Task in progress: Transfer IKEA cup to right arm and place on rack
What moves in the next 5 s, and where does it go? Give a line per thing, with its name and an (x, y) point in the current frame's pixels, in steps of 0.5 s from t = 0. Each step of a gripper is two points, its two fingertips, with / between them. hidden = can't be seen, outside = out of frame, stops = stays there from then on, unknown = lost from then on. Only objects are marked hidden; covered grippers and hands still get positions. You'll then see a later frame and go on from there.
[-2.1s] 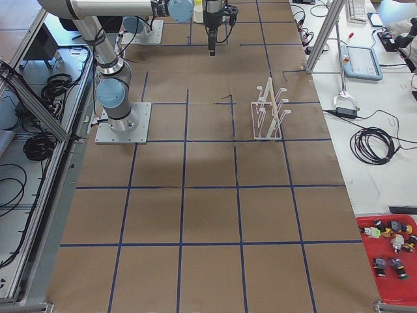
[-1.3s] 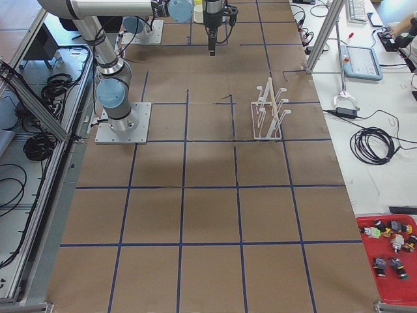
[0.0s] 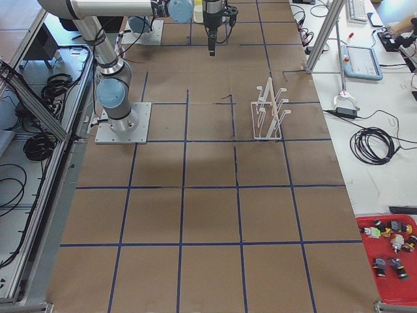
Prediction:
robot's left gripper: outside outside outside outside (222, 5)/(223, 13) (222, 9)/(223, 16) (220, 12)/(221, 18) (221, 15)/(221, 16) (221, 7)/(221, 7) outside outside
robot's right gripper: (214, 43)/(212, 55) (214, 43)/(212, 55) (214, 43)/(212, 55) (214, 43)/(212, 55) (214, 43)/(212, 56) (214, 43)/(212, 56) (214, 43)/(212, 56) (218, 41)/(217, 54) (226, 35)/(226, 51) (228, 16)/(230, 35) (228, 9)/(226, 30)

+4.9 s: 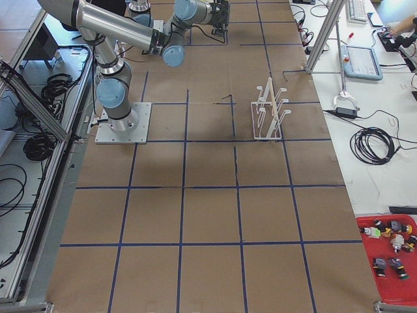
light blue cup: hidden hidden hidden (243, 8) (240, 13) (236, 18) stops
robot's left gripper: outside outside outside (238, 9)/(237, 9) (231, 17)/(231, 17) stops
robot's right gripper: (229, 10)/(227, 30) (224, 10)/(219, 29) (222, 13)/(216, 31) (223, 16)/(216, 33) (224, 18)/(216, 34) (226, 21)/(217, 36) (228, 19)/(219, 35) (231, 21)/(222, 36) (235, 19)/(226, 35) (238, 19)/(228, 34) (242, 17)/(232, 31)

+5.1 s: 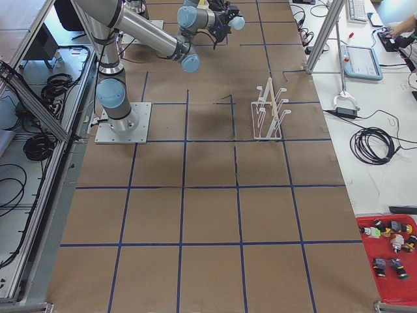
light blue cup: (236, 20) (236, 20) (236, 20) (237, 20) (237, 20) (242, 25) (253, 33) (264, 42) (274, 54) (283, 67) (287, 76)
robot's left gripper: (229, 18)/(229, 19) (229, 18)/(229, 18) (229, 19)/(229, 19) (230, 18)/(229, 18) (234, 17)/(226, 17) (239, 7)/(228, 6) outside outside outside outside outside
robot's right gripper: (242, 17)/(232, 31) (244, 15)/(234, 29) (245, 15)/(236, 28) (244, 16)/(237, 27) (244, 17)/(237, 27) (246, 17)/(239, 27) (259, 21)/(253, 34) (271, 38)/(269, 53) (281, 53)/(281, 66) (291, 62)/(293, 74) (293, 70)/(294, 80)

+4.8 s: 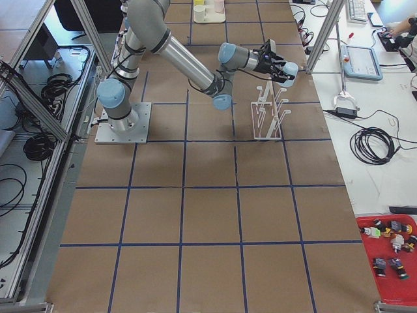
light blue cup: (288, 74) (287, 78) (285, 84) (283, 91) (281, 96) stops
robot's left gripper: outside outside outside outside (200, 3)/(200, 9) (201, 10)/(200, 17) (200, 10)/(199, 17) (199, 13)/(199, 14) (205, 4)/(205, 4) outside outside
robot's right gripper: (293, 68)/(295, 78) (292, 73)/(293, 83) (290, 76)/(292, 86) (289, 78)/(291, 88) (287, 75)/(290, 89) (288, 72)/(290, 86) (288, 52)/(291, 66) (272, 33)/(276, 48) (253, 19)/(253, 39) (243, 12)/(241, 33) (243, 13)/(238, 32)

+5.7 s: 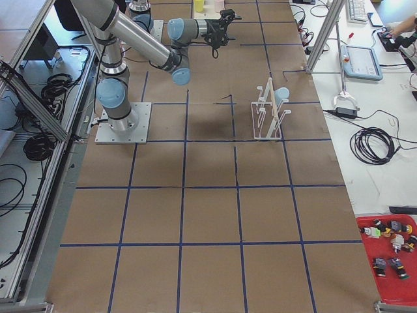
robot's left gripper: outside (253, 1)/(253, 1) (242, 11)/(242, 11) (239, 15)/(239, 15) (239, 16)/(238, 16) (239, 16)/(238, 16) (239, 16)/(238, 16) (239, 16)/(238, 16) (239, 16)/(238, 16) (239, 16)/(238, 16) (242, 14)/(235, 15)
robot's right gripper: (241, 20)/(236, 38) (243, 22)/(237, 40) (244, 27)/(236, 43) (245, 23)/(236, 39) (245, 16)/(236, 31) (248, 14)/(238, 29) (252, 15)/(242, 29) (255, 13)/(245, 27) stops

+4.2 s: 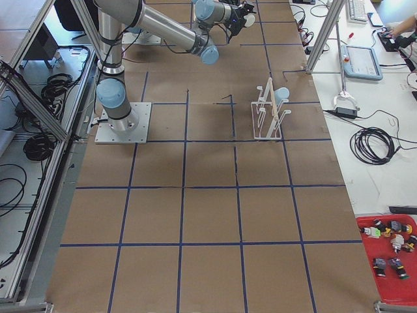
white cup: (247, 18) (246, 18) (248, 19) (250, 22) (262, 34) (277, 52) (290, 72) (297, 88) (295, 97) (294, 106) (290, 111)
robot's left gripper: (239, 16)/(238, 16) (240, 16)/(238, 16) (243, 14)/(234, 15) (247, 6)/(235, 7) outside outside outside outside outside outside outside
robot's right gripper: (255, 14)/(246, 26) (254, 14)/(246, 25) (253, 14)/(246, 25) (255, 16)/(248, 26) (269, 28)/(263, 41) (282, 47)/(280, 61) (295, 66)/(297, 78) (304, 85)/(309, 97) (303, 96)/(307, 108) (298, 99)/(303, 110) (295, 99)/(300, 111)

